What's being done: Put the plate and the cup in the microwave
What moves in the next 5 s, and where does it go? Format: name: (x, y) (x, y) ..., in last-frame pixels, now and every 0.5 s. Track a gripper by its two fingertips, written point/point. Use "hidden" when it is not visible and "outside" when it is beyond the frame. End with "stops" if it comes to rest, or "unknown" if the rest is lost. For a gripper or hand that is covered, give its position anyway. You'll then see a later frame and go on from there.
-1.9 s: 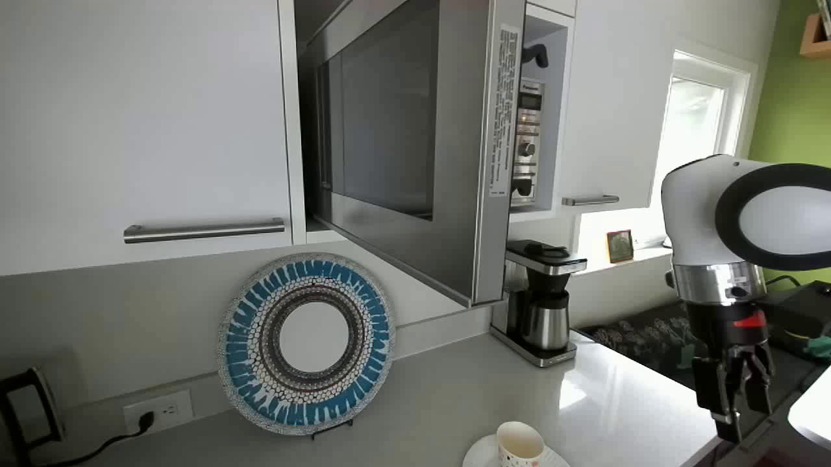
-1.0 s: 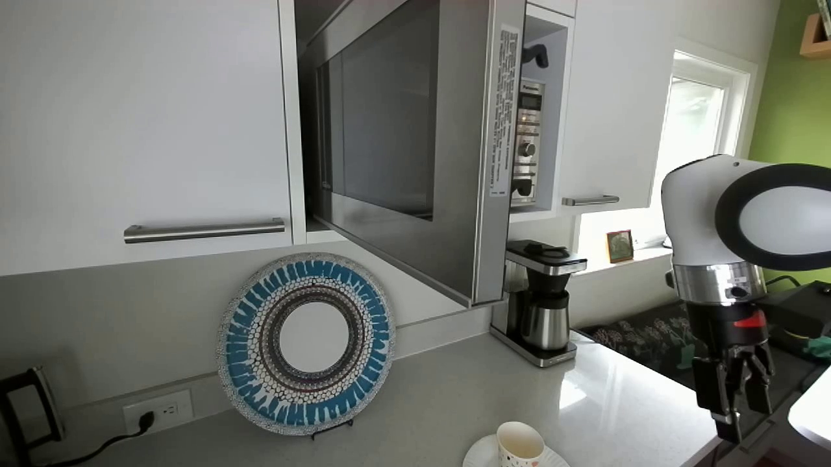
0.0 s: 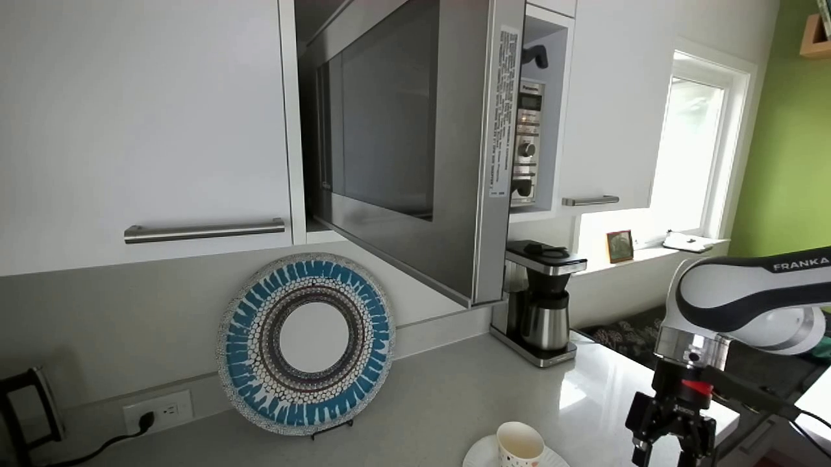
gripper: outside outside/(631, 460) (656, 460)/(622, 448) (611, 442)/(594, 429) (609, 443)/(592, 430) (608, 443)/(591, 430) (604, 454)/(590, 442) (591, 456)/(580, 444) (582, 462)/(571, 450) (567, 457)/(556, 441) (558, 456)/(551, 435)

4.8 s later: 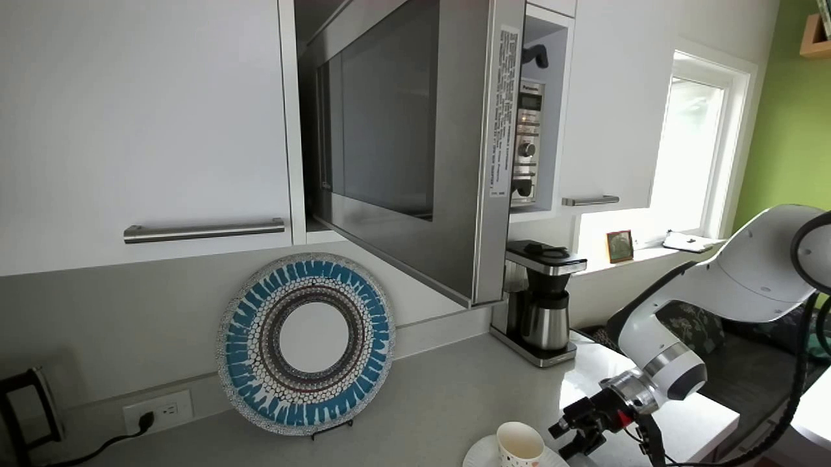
white paper plate: (518, 466) (518, 466) (518, 466) (518, 466) (518, 466) (518, 466) (516, 465) (514, 463) (515, 457) (517, 452) (519, 446)
speckled paper cup: (519, 453) (519, 453) (519, 453) (519, 453) (519, 453) (519, 452) (517, 451) (513, 449) (509, 444) (506, 438) (507, 431)
gripper: (561, 456)/(552, 437) (556, 458)/(549, 434) (558, 462)/(550, 438) outside/(557, 457) outside outside outside outside (559, 457)/(559, 456) (560, 451)/(560, 450) (561, 445)/(561, 445)

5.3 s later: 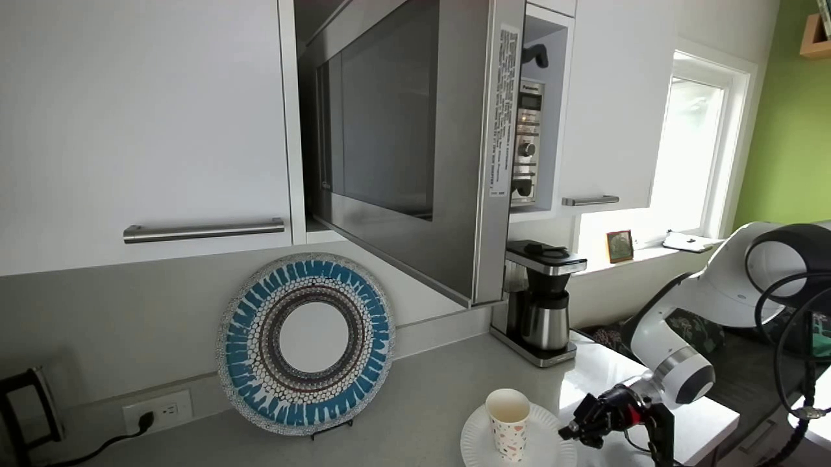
white paper plate: (519, 441) (522, 433) (523, 430) (522, 423) (523, 394) (523, 369) (521, 351) (522, 337) (523, 334) (526, 326) (535, 309)
speckled paper cup: (508, 424) (513, 411) (518, 405) (518, 398) (519, 370) (517, 344) (516, 328) (518, 313) (519, 309) (522, 299) (530, 279)
gripper: (562, 440)/(562, 439) (566, 431)/(566, 430) (567, 428)/(567, 427) (567, 425)/(567, 424) (567, 391)/(567, 391) (566, 370)/(566, 369) (565, 353)/(565, 352) (566, 336)/(566, 336) (567, 334)/(567, 333) (568, 327)/(568, 326) (577, 309)/(577, 308)

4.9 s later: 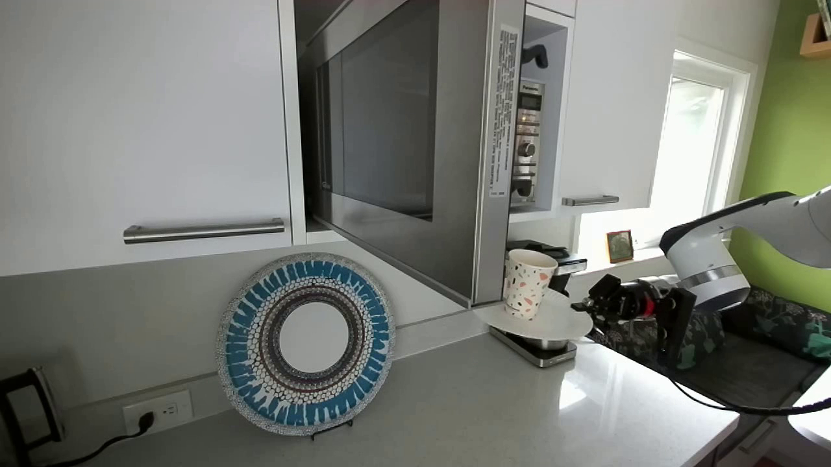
white paper plate: (532, 313) (542, 298) (545, 286) (546, 277) (547, 267) (548, 255) (545, 239) (539, 228) (538, 226) (531, 221) (518, 213)
speckled paper cup: (528, 283) (534, 270) (533, 262) (532, 252) (534, 240) (536, 223) (535, 204) (530, 192) (528, 190) (524, 185) (521, 182)
gripper: (574, 313)/(574, 312) (582, 300)/(582, 300) (584, 290)/(584, 289) (583, 281)/(583, 280) (583, 272)/(583, 271) (586, 253)/(586, 252) (583, 237)/(583, 236) (577, 226)/(577, 226) (576, 225)/(576, 224) (574, 223)/(574, 222) (561, 212)/(561, 212)

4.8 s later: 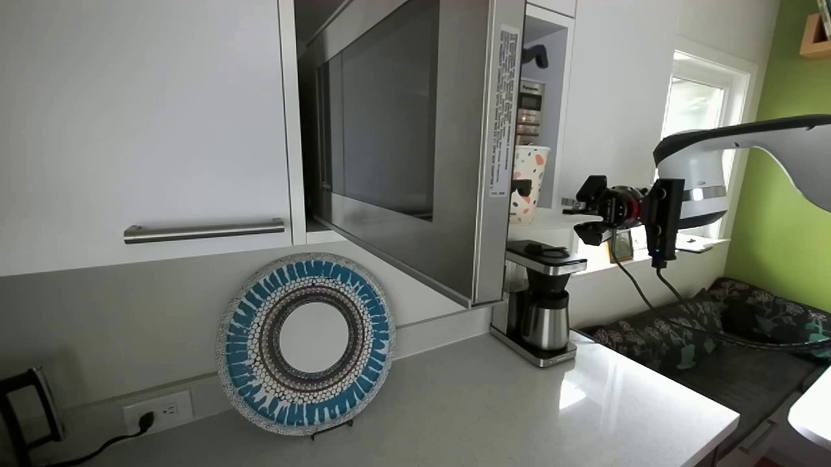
white paper plate: (526, 218) (507, 206) (496, 200) (493, 198) (490, 186) (487, 176) hidden hidden hidden hidden hidden
gripper: (568, 218)/(568, 217) (549, 206)/(549, 205) (535, 199)/(535, 198) (535, 199)/(535, 198) (536, 185)/(536, 185) (520, 173)/(520, 172) (499, 173)/(499, 172) (480, 169)/(480, 168) (465, 169)/(465, 169) (453, 170)/(453, 169) (448, 170)/(448, 169)

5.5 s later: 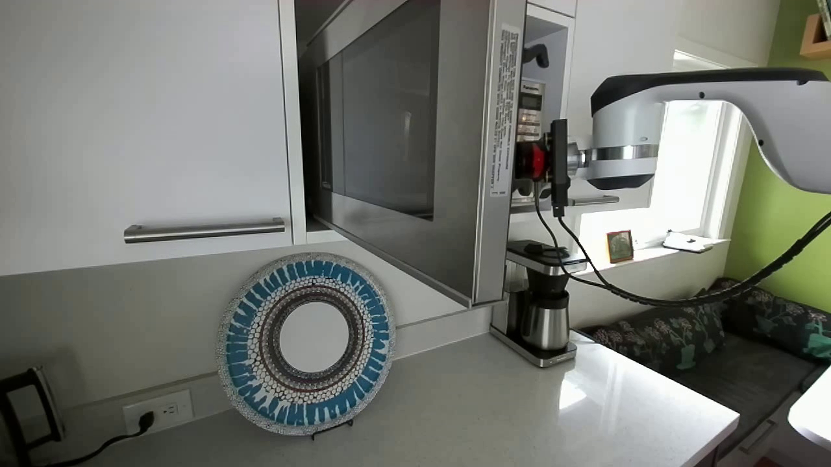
gripper: (448, 170)/(448, 169) (440, 169)/(440, 168) (432, 170)/(432, 169) (428, 175)/(428, 175) (425, 180)/(425, 180) (424, 181)/(424, 181) (422, 183)/(422, 182) (419, 183)/(419, 182) (421, 184)/(418, 172) (432, 184)/(422, 149) (442, 190)/(426, 151)

